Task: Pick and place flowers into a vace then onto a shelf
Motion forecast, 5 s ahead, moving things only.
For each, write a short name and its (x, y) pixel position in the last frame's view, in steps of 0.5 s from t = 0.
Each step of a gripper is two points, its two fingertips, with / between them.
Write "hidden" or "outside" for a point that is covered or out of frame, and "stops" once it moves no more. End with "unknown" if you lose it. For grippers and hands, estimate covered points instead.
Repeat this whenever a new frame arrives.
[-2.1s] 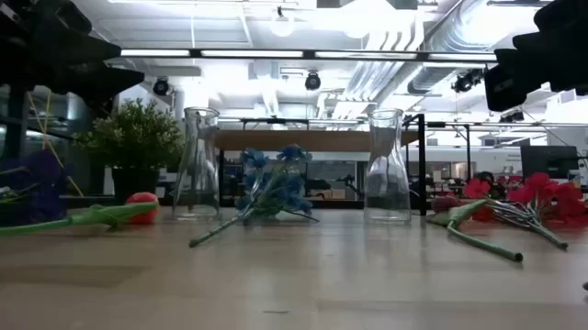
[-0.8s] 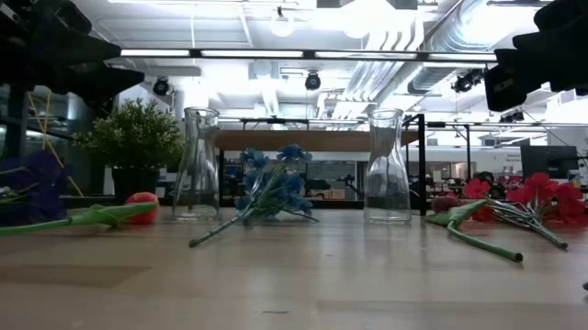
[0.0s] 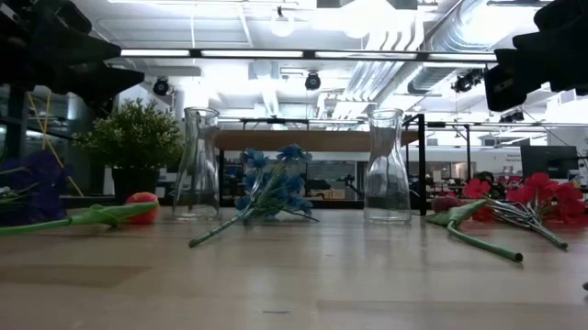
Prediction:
robot's left gripper: (151, 74)/(127, 44) (154, 73)/(136, 37) (151, 12)/outside outside outside outside outside outside outside outside outside
robot's right gripper: (515, 42)/(498, 52) (515, 42)/(498, 52) outside outside outside outside outside outside outside outside outside

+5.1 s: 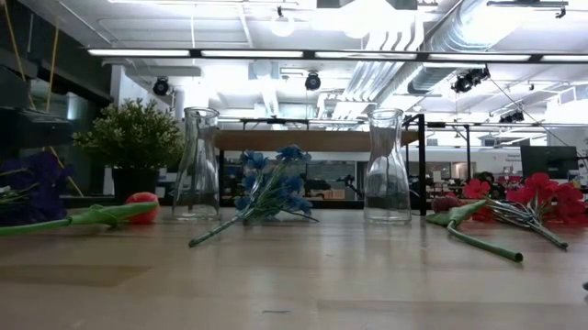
purple flower bunch: (20, 190) (22, 192) (23, 192) (26, 180) (33, 151) (51, 95) (87, 41) (145, 14) (187, 5) hidden hidden
robot's left gripper: outside outside outside outside outside outside (21, 4)/(37, 5) outside outside outside outside

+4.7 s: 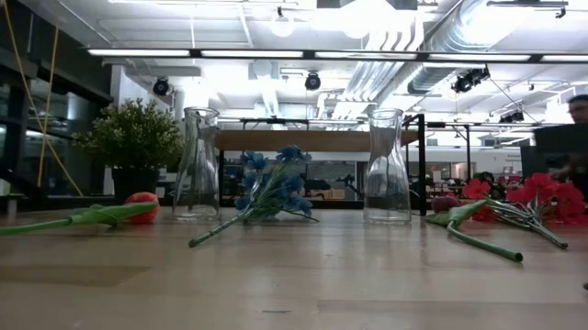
purple flower bunch: hidden hidden hidden hidden hidden hidden hidden hidden (123, 0) (130, 0) (143, 0)

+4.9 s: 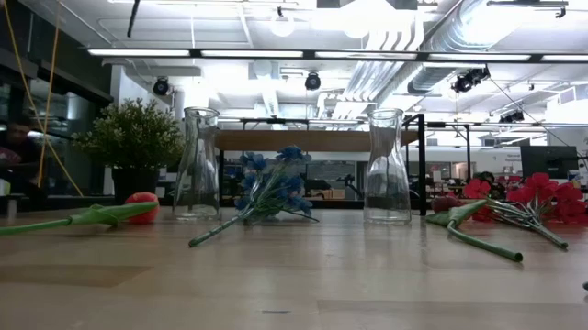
purple flower bunch: (137, 0) (168, 0) (199, 0) (206, 0) (209, 16) (212, 32) (212, 52) (214, 62) (214, 66) (215, 69) (215, 72)
robot's left gripper: outside outside outside outside (220, 12)/(225, 10) (222, 27)/(227, 25) (224, 42)/(229, 40) (226, 50)/(231, 48) (224, 54)/(233, 51) (224, 55)/(233, 52) (224, 60)/(234, 56)

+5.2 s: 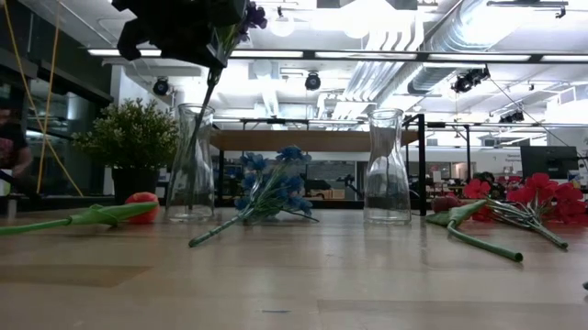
purple flower bunch: (215, 74) (215, 75) (215, 76) (215, 78) (215, 81) (214, 84) (210, 87) (207, 90) (207, 90) (200, 90) (201, 90)
robot's left gripper: (224, 64)/(234, 60) (224, 64)/(234, 61) (224, 65)/(234, 61) (224, 66)/(234, 63) (224, 71)/(234, 67) (224, 73)/(234, 70) (221, 76)/(237, 71) (212, 84)/(241, 75) (199, 71)/(226, 62) (189, 54)/(215, 40) (168, 28)/outside

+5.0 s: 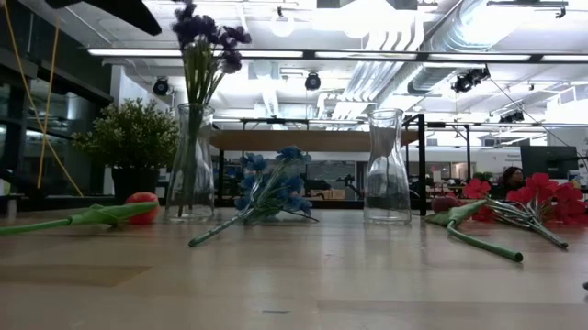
orange-red tulip: (92, 215) (92, 215) (92, 215) (92, 215) (92, 215) (92, 215) (92, 215) (92, 215) (100, 193) (111, 165) (127, 123)
robot's left gripper: (168, 28)/outside outside outside outside (42, 148)/(117, 129) (73, 180)/(136, 174) (75, 213)/(136, 215) (63, 225)/(115, 228) (84, 227)/(96, 227) (93, 208)/(103, 208) (158, 100)/(167, 99)

